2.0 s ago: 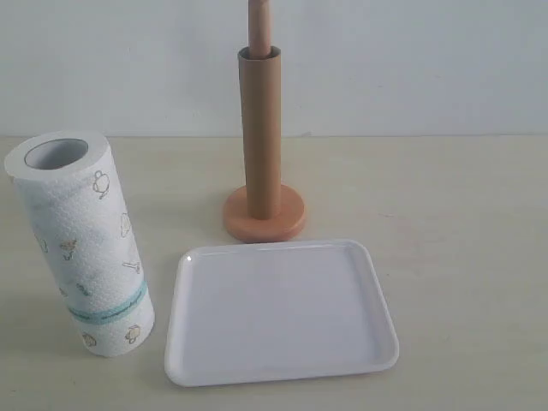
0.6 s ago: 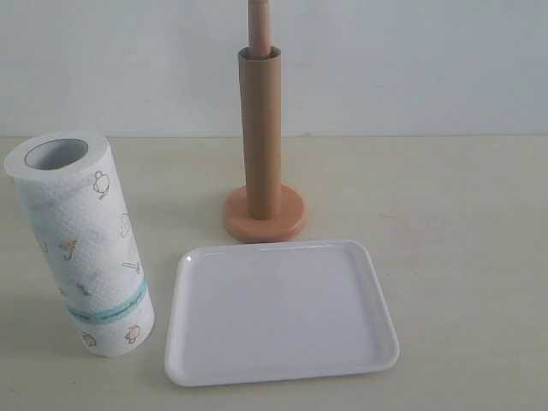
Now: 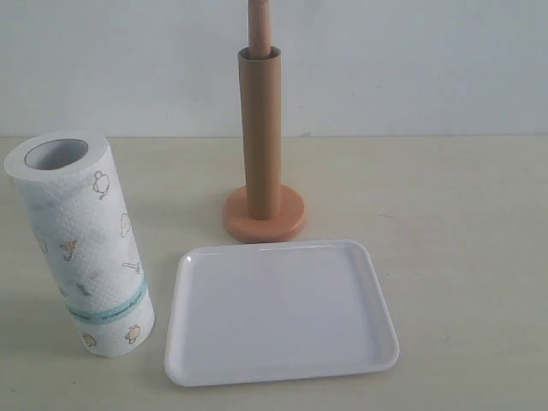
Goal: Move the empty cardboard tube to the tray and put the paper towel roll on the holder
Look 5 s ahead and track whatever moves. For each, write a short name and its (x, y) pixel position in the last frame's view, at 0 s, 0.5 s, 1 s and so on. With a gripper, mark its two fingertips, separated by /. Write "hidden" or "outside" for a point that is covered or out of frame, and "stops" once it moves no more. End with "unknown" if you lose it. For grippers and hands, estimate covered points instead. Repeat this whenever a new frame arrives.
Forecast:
brown cardboard tube: (261, 134) (261, 134) (261, 134) (261, 134) (261, 134) (259, 134) (256, 134) (259, 104) (265, 32) hidden hidden
robot's right gripper: outside outside (365, 174)/(367, 173) (274, 173)/(333, 147) (242, 131)/(297, 109) (225, 118)/(278, 95) (234, 118)/(262, 104) (236, 115)/(264, 101) outside outside outside

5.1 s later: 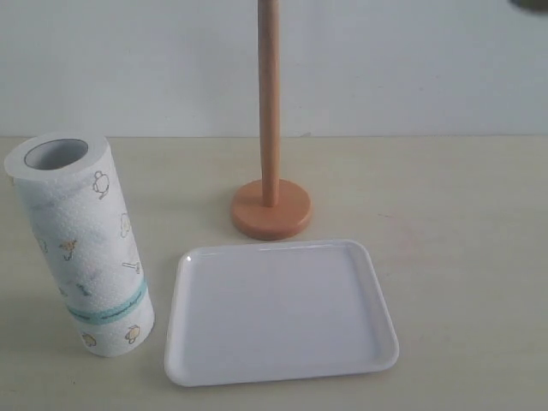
brown cardboard tube: hidden (369, 177) (341, 209) (306, 248) (271, 288) (283, 299) (289, 319) (292, 345) (293, 341) (293, 334) (293, 342)
robot's right gripper: outside (358, 136)/(401, 110) (304, 217)/(317, 165) (268, 316)/(260, 270) (230, 317)/(231, 270) (245, 333)/(249, 278) (259, 315)/(262, 284) (245, 230)/(246, 228) (296, 179)/(296, 178) (393, 132)/(393, 131) outside

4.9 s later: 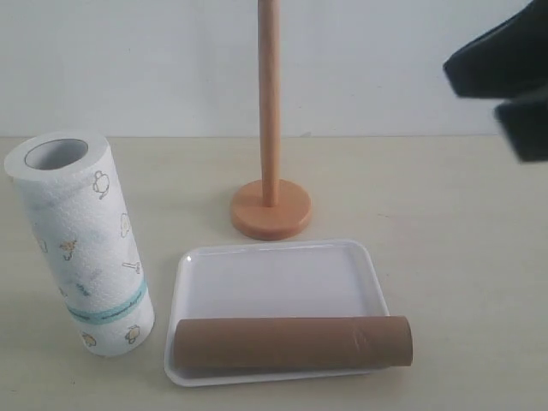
robot's right gripper: (466, 61)/(466, 61) outside outside outside outside outside outside stops

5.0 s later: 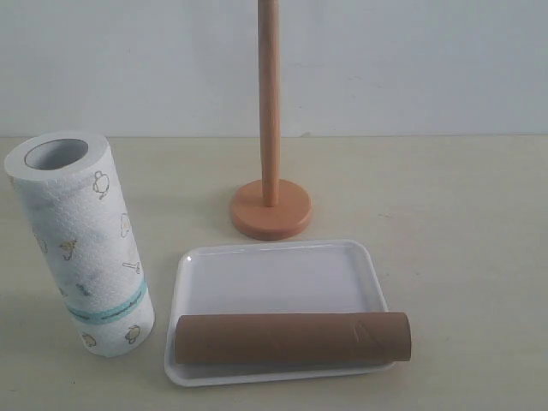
printed white paper towel roll: (84, 240) (84, 240) (84, 240) (84, 240) (84, 240) (86, 239) (87, 236) (73, 186) (91, 97) (170, 41) hidden
robot's left gripper: outside outside outside outside/(37, 282) outside/(72, 264) (62, 187)/(124, 215) (97, 198)/(137, 217) (89, 186)/(130, 204) outside outside outside

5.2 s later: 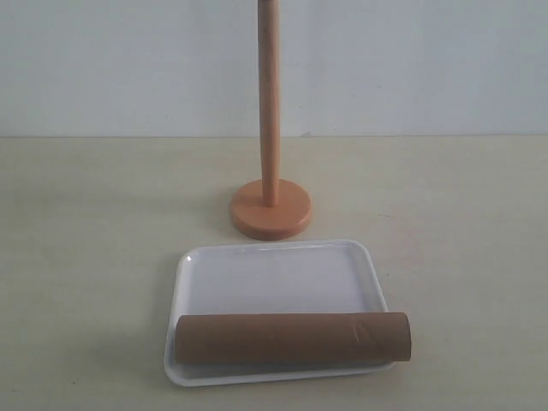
printed white paper towel roll: hidden (270, 9) (274, 26) (276, 45) (275, 66) (264, 102) (256, 132) (261, 132) (265, 132) stops
robot's left gripper: outside outside outside outside outside (236, 56)/(287, 56) (245, 100)/(292, 103) (241, 89)/(303, 94) (222, 81)/(287, 97) (178, 139)/(244, 165) (133, 103)/(138, 106)

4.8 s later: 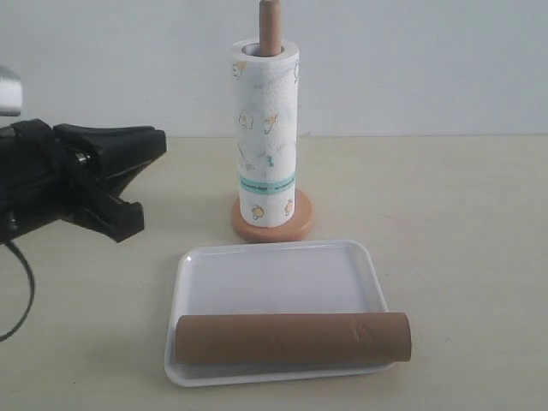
robot's left gripper: (155, 137)/(162, 140) (122, 87)/(127, 90) outside outside outside outside outside stops

